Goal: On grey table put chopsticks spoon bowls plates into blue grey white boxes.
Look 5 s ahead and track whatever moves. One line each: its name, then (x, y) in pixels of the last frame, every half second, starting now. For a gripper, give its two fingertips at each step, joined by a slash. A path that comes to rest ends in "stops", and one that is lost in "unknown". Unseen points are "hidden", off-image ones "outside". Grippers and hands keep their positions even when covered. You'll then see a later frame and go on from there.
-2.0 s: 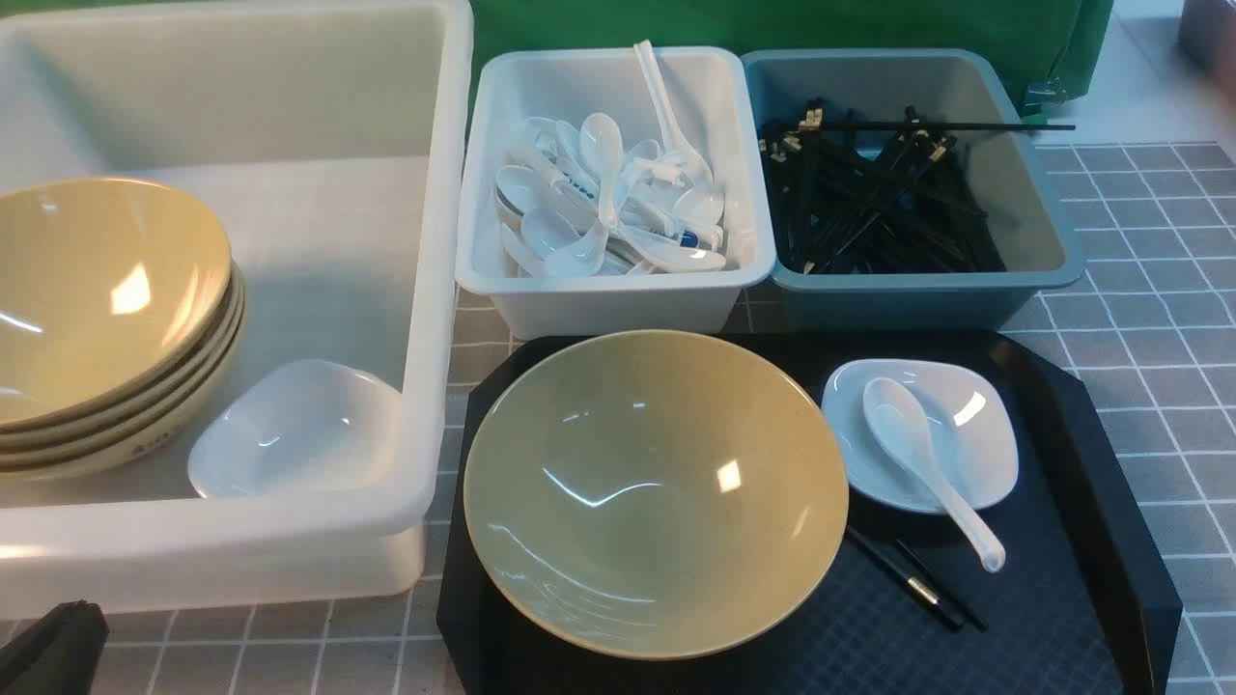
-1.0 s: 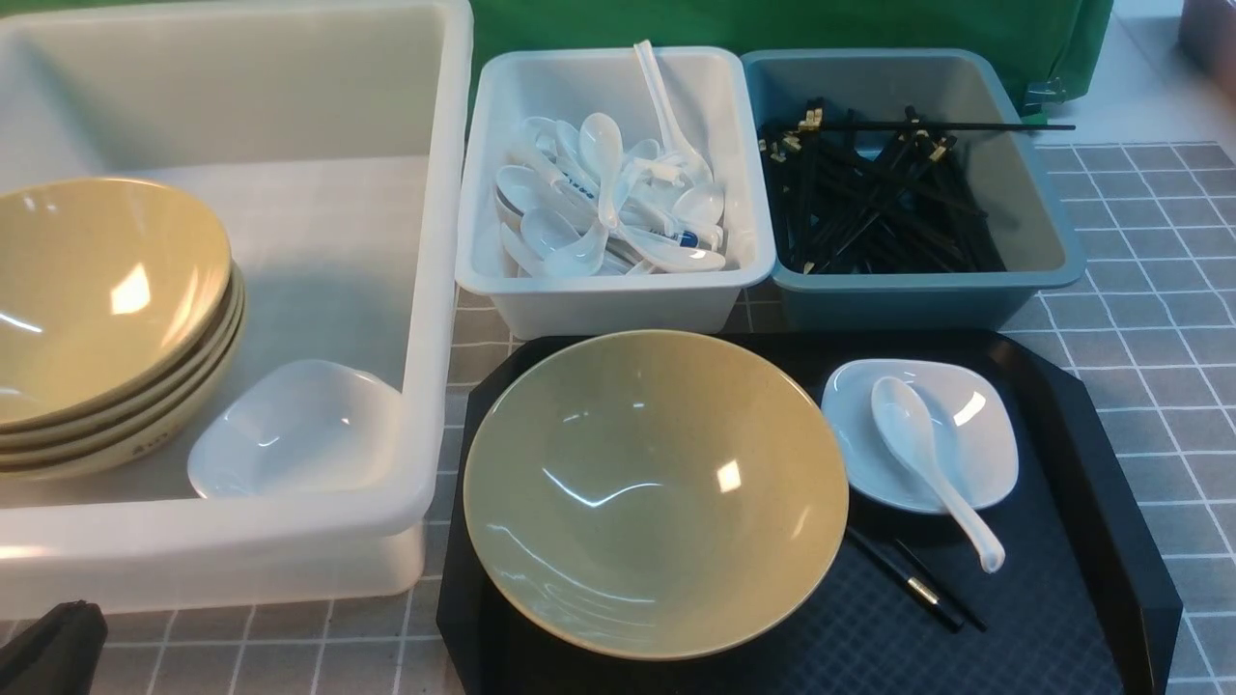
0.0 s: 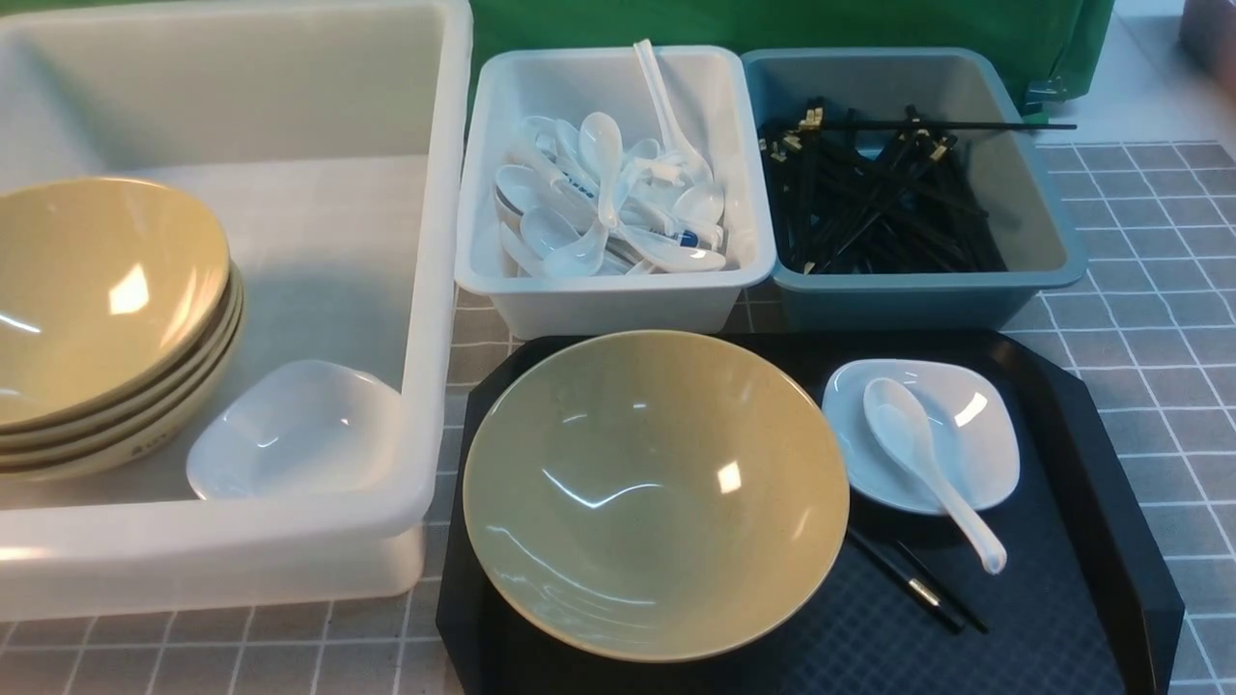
large yellow bowl: (655, 492) (655, 492) (665, 500) (713, 530) (743, 532) (766, 536) (468, 249) (295, 211) (174, 252) (77, 286) (77, 286)
robot's left gripper: outside (108, 99)/(109, 99) (702, 444)/(702, 444) (885, 609)/(886, 609) (611, 369)/(672, 405) (634, 464)/(647, 472) (433, 177)/(435, 177) outside outside outside/(5, 77) (108, 560)/(108, 560)
robot's right gripper: outside outside outside outside outside outside outside outside (1162, 644)/(1180, 634) (975, 483)/(1027, 459) (903, 480)/(935, 468)

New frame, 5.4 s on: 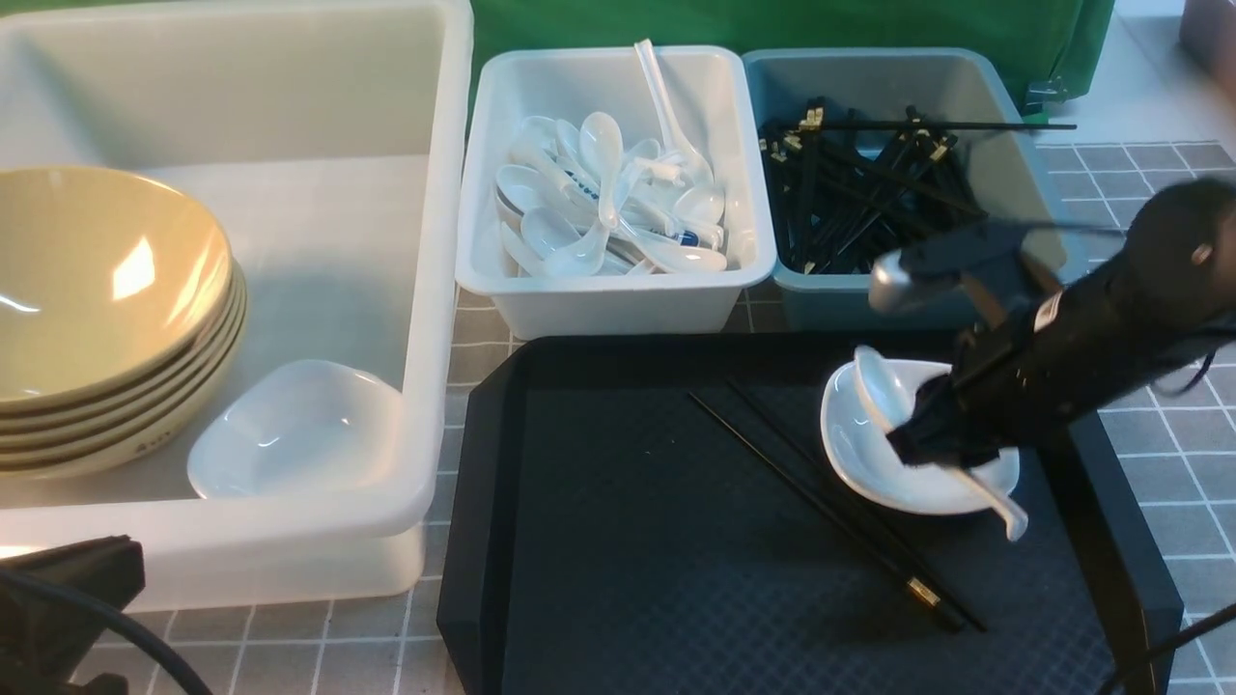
white soup spoon: (929, 436) (786, 315) (643, 194) (637, 170) stops
small white square dish: (919, 434) (919, 434) (919, 434) (919, 434) (919, 434) (888, 440) (637, 421) (385, 402) (292, 403) (296, 430) (296, 430)
robot's left gripper: (127, 558)/(127, 558) (134, 506)/(134, 506) (129, 504)/(129, 504) (125, 501)/(125, 501) (153, 510)/(153, 510) (142, 497)/(142, 497) outside outside outside outside outside
robot's right gripper: (904, 450)/(925, 441) (655, 132)/(676, 120) (603, 186)/(622, 175) (776, 57)/(837, 10) (991, 404)/(1055, 400) (945, 431)/(963, 431) (711, 149)/(719, 145) (337, 307)/(344, 300) (322, 350)/(359, 304) (690, 40)/outside (856, 498)/(902, 456)

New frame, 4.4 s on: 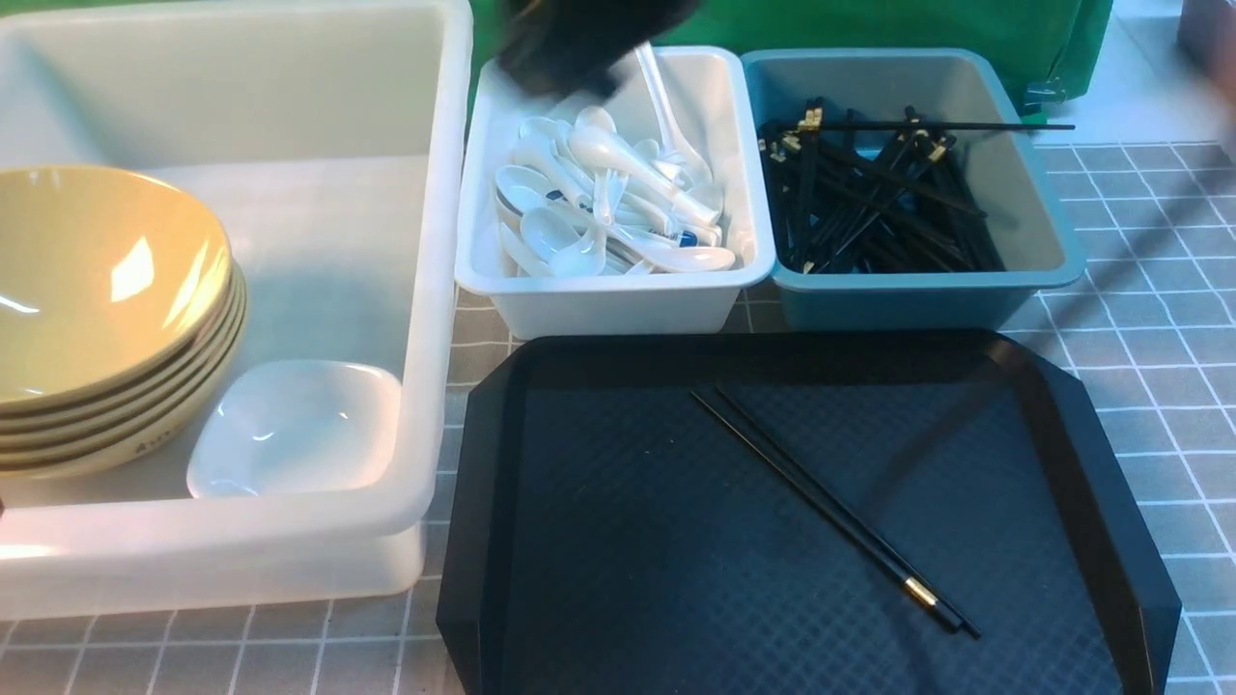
black chopstick with gold band: (828, 514) (828, 514) (828, 514) (821, 521) (800, 537) (824, 522) (824, 517) (819, 514) (813, 512) (811, 515) (810, 502)
robot's right gripper: (536, 75)/(599, 3) (875, 455)/(923, 414) (838, 539)/(874, 508) (835, 509)/(840, 504) (881, 418)/(887, 414) (786, 580)/(819, 547) (818, 508)/(823, 504) (840, 553)/(885, 522) (830, 524)/(839, 516) (844, 437)/(849, 433) (820, 563)/(842, 543)

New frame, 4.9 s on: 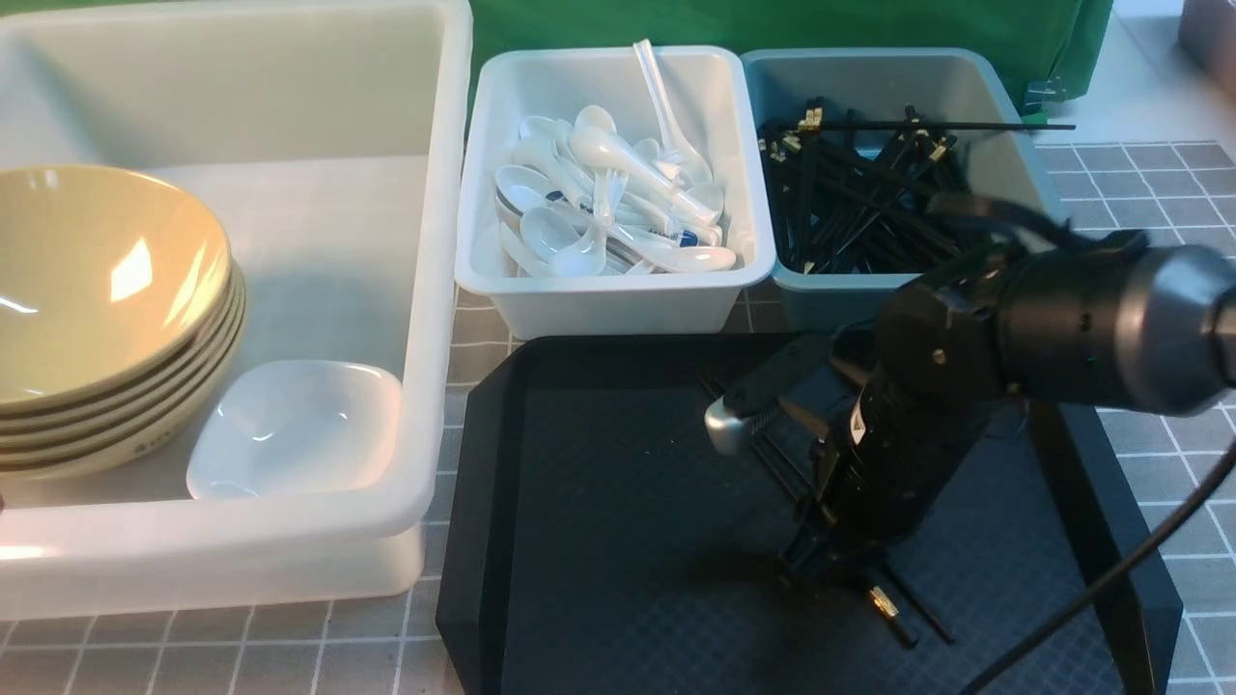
black chopstick with gold band: (809, 517) (814, 439) (828, 342) (845, 241) (852, 201) (852, 201) (852, 201) (846, 201) (819, 201) (813, 201) (807, 201)
plain black chopstick: (834, 510) (834, 510) (834, 510) (834, 510) (834, 510) (835, 513) (883, 351) (934, 144) (894, 197) stops
robot's right gripper: (823, 569)/(850, 545) (813, 526)/(819, 518) (856, 13)/(870, 6) (874, 269)/(919, 244) (824, 487)/(843, 472) (811, 500)/(822, 492) (832, 353)/(838, 348) (881, 29)/(911, 17) (1082, 44)/(1089, 40) (1201, 481)/(1208, 478) outside

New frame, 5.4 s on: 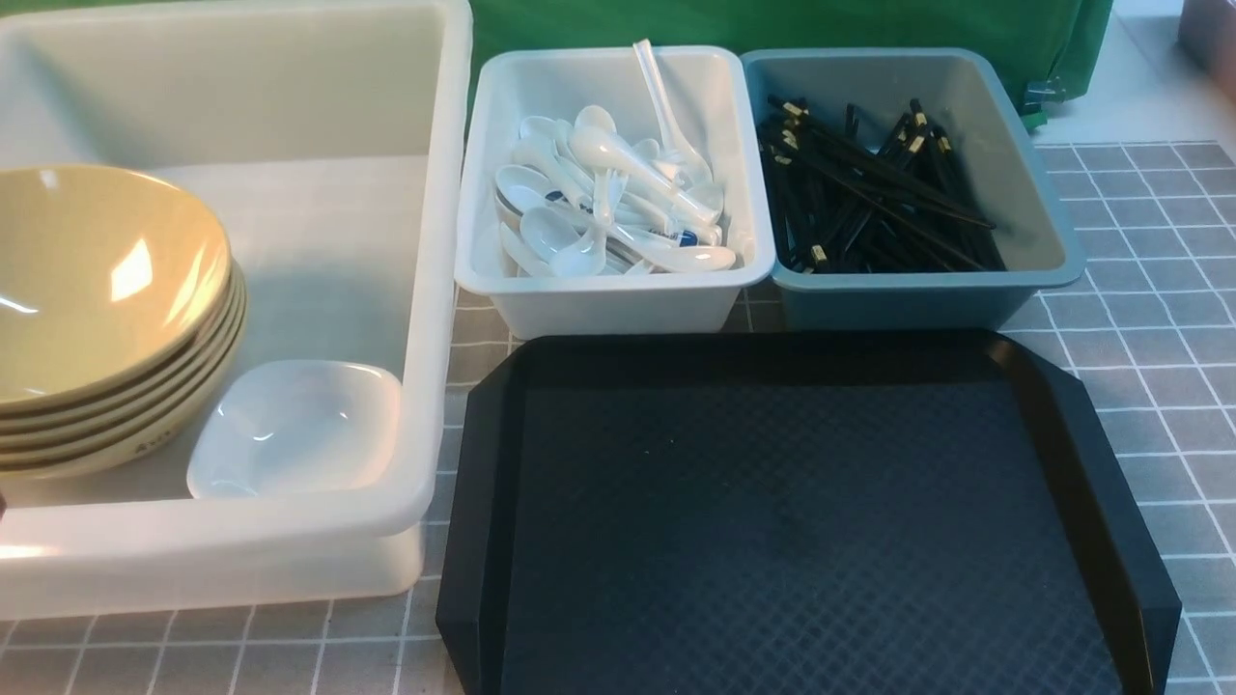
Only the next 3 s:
robot's left gripper: outside outside (36, 563)/(36, 563) (64, 617)/(64, 617) stops

